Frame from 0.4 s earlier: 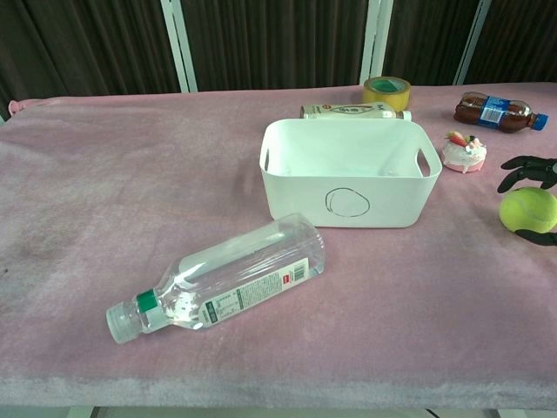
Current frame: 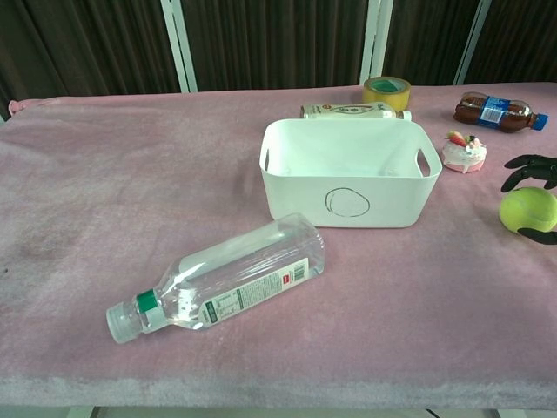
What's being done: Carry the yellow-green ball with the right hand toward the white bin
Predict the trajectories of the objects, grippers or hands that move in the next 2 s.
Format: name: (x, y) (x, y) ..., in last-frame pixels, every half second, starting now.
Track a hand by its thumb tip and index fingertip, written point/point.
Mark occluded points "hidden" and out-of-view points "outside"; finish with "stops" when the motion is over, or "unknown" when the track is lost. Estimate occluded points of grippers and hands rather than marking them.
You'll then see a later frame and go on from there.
yellow-green tennis ball: (528, 211) (527, 210) (532, 169) (454, 116) (381, 159)
right robot hand: (519, 230)/(502, 191) (511, 230)/(496, 199) (513, 190)/(504, 152) (433, 142)/(424, 99) (425, 192)/(403, 92)

